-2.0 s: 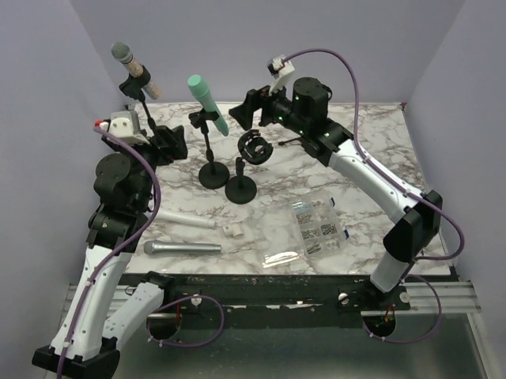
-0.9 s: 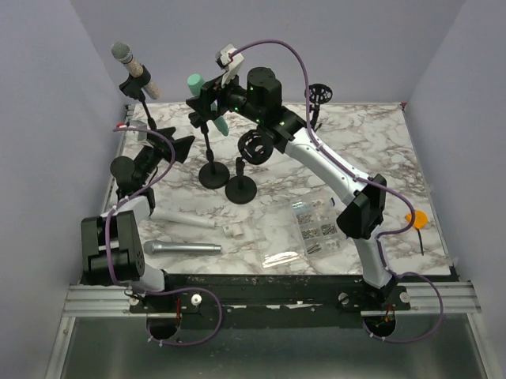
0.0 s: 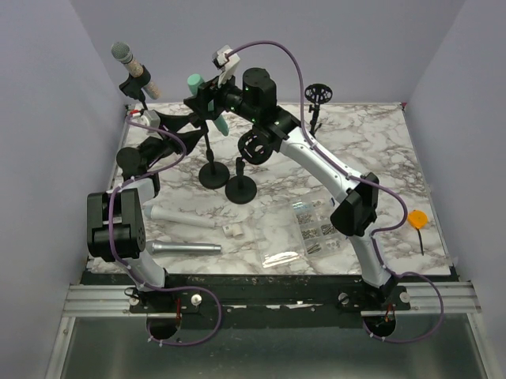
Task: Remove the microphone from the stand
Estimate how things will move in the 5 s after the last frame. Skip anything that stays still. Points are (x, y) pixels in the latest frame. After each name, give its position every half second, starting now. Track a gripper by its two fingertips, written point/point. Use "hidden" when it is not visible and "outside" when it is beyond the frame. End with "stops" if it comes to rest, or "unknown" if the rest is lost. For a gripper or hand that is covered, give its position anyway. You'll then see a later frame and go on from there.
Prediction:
mint green microphone: (207, 103) (208, 103) (209, 103) (209, 103) (209, 103) (230, 89) (252, 84) (269, 120) (260, 173) (249, 186) (220, 187)
robot's left gripper: (194, 116)/(204, 127) (196, 116)/(207, 129) (192, 110)/(206, 125) (194, 111)/(203, 121) (196, 115)/(202, 121) (194, 115)/(200, 121) (187, 110)/(205, 126) (172, 119)/(195, 128) (237, 181)/(247, 193) (260, 199)/(264, 201) (233, 197)/(238, 196)
robot's right gripper: (184, 102)/(201, 87) (188, 99)/(198, 90) (188, 99)/(198, 90) (188, 99)/(198, 89) (188, 98)/(198, 89) (207, 85)/(218, 77) (235, 65)/(248, 57) (250, 109)/(262, 104) (239, 171)/(245, 170) (231, 173)/(237, 172) (239, 162)/(259, 161)

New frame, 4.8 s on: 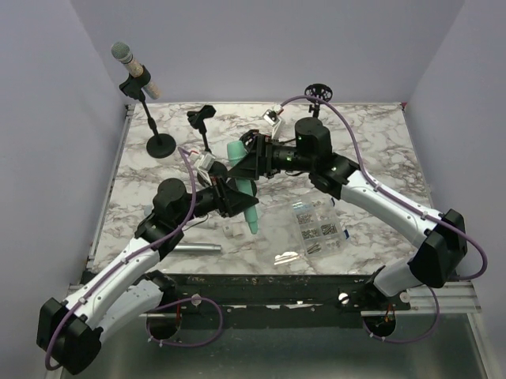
mint green microphone: (244, 186) (198, 193) (177, 201) (180, 203) (181, 203) (184, 194) (187, 186) (188, 180) stops
robot's left gripper: (254, 197)/(258, 199) (191, 203)/(197, 197) (178, 204)/(181, 196) (181, 210)/(183, 202) (182, 213)/(185, 200) (178, 199)/(186, 174) (175, 159)/(186, 142) (192, 124)/(199, 115) (188, 128)/(198, 117) (192, 125)/(199, 113) (191, 129)/(198, 121)
robot's right gripper: (229, 172)/(240, 170) (256, 146)/(279, 146) (264, 146)/(287, 146) (269, 149)/(292, 149) (270, 150)/(293, 149) (270, 150)/(293, 149) (268, 149)/(292, 148) stops

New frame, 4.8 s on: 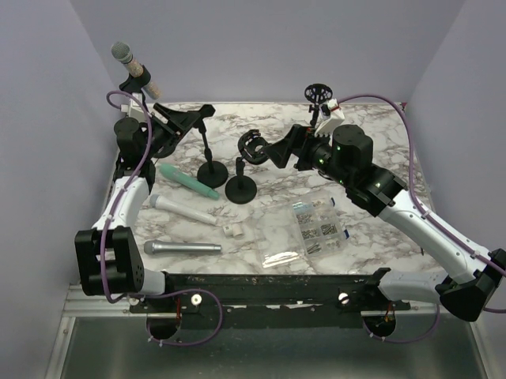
glittery microphone with silver mesh head: (135, 69) (135, 69) (135, 69) (135, 69) (135, 69) (135, 69) (135, 69) (135, 69) (135, 69) (143, 70) (163, 72)
black round-base stand with spring clip: (208, 148) (207, 154) (207, 154) (207, 154) (207, 155) (207, 158) stops
tall black round-base stand with sleeve holder: (149, 115) (149, 115) (149, 115) (149, 115) (149, 115) (149, 115) (149, 115) (149, 115) (149, 115) (155, 116) (169, 119)
robot's left gripper: (191, 123)/(197, 114) (195, 146)/(202, 137) (187, 141)/(201, 130) (184, 126)/(196, 113) (190, 136)/(200, 124) (189, 144)/(200, 131) (153, 114)/(172, 101) (109, 75)/(131, 60) (103, 64)/(126, 51) (115, 60)/(132, 51) (136, 55)/(145, 53)
robot's right gripper: (266, 148)/(290, 147) (265, 147)/(288, 146) (265, 147)/(288, 146) (265, 147)/(288, 146) (264, 147)/(287, 147) (264, 148)/(286, 148) (260, 150)/(284, 149) (258, 150)/(282, 147) (253, 149)/(278, 145) (249, 149)/(274, 145) (246, 146)/(272, 141)

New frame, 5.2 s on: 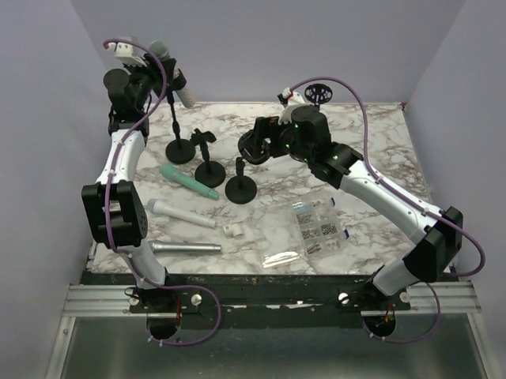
mint green microphone: (188, 181) (188, 181) (188, 181) (188, 181) (188, 181) (188, 181) (188, 181) (188, 182) (186, 184) (185, 188) (184, 192)
glittery microphone with silver mesh head: (172, 73) (200, 79) (223, 86) (240, 91) (240, 90) (240, 90) (240, 90) (239, 90) stops
tall black round-base stand with sleeve holder: (176, 120) (201, 124) (222, 128) (235, 132) stops
robot's left gripper: (162, 58)/(172, 58) (198, 62)/(207, 64) (228, 69)/(236, 71) (223, 69)/(243, 75) (182, 96)/(201, 103) (202, 98)/(215, 108) (221, 97)/(230, 110) (223, 95)/(232, 110) (228, 97)/(233, 105) (226, 99)/(232, 107) (224, 99)/(233, 112)
robot's right gripper: (244, 143)/(269, 138) (240, 134)/(266, 128) (248, 114)/(275, 108) (245, 93)/(272, 83) (222, 77)/(248, 62) (219, 84)/(239, 70) (217, 85)/(233, 72) (217, 86)/(229, 76) (219, 83)/(228, 75) (219, 83)/(228, 75) (217, 87)/(224, 78)

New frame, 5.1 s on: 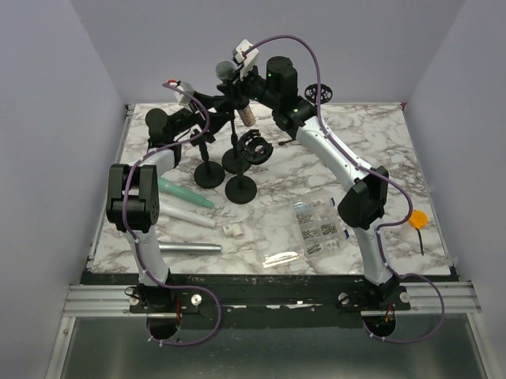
glittery microphone with silver mesh head: (236, 93) (238, 92) (237, 92) (237, 92) (238, 91) (238, 91) (238, 88) (238, 75) (281, 41) (304, 56) (306, 107)
robot's left gripper: (221, 99)/(231, 113) (223, 97)/(229, 109) (222, 100)/(227, 109) (211, 97)/(222, 115) (217, 94)/(226, 111) (220, 96)/(227, 110) (228, 102)/(229, 106) (224, 100)/(228, 107) (227, 100)/(231, 107) (217, 97)/(229, 113) (198, 83)/(215, 88)
robot's right gripper: (217, 87)/(225, 78) (219, 86)/(227, 77) (218, 85)/(226, 76) (218, 85)/(226, 76) (219, 85)/(226, 76) (218, 85)/(226, 76) (218, 83)/(226, 74) (221, 66)/(231, 57) (258, 38)/(271, 32) (292, 25)/(307, 20) (298, 93)/(311, 89)

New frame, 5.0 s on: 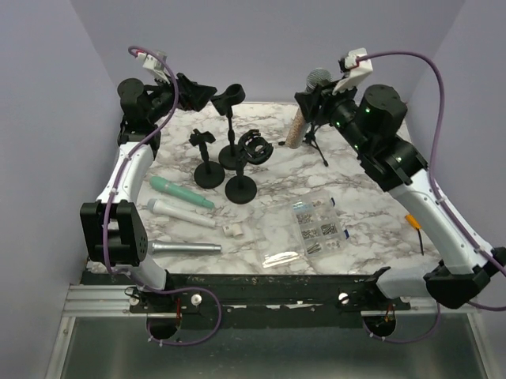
glittery microphone with silver mesh head: (306, 107) (317, 116) (314, 124) (311, 126) (304, 131) (287, 149) (269, 167) (254, 182) (249, 180) (212, 176) (165, 172)
robot's left gripper: (197, 83)/(215, 88) (209, 90)/(227, 88) (211, 98)/(229, 96) (211, 107)/(230, 109) (202, 90)/(226, 92) (239, 131)/(252, 147) (249, 178)/(256, 193) (256, 184)/(260, 190) (257, 186)/(259, 190) (222, 176)/(230, 178) (163, 194)/(171, 187)
robot's right gripper: (298, 93)/(311, 89) (307, 104)/(320, 100) (304, 110)/(317, 105) (302, 112)/(314, 107) (296, 116)/(308, 111) (268, 134)/(276, 129) (249, 165)/(253, 162) (243, 169)/(247, 166) (243, 162)/(255, 156) (288, 137)/(311, 139) (296, 135)/(319, 138)

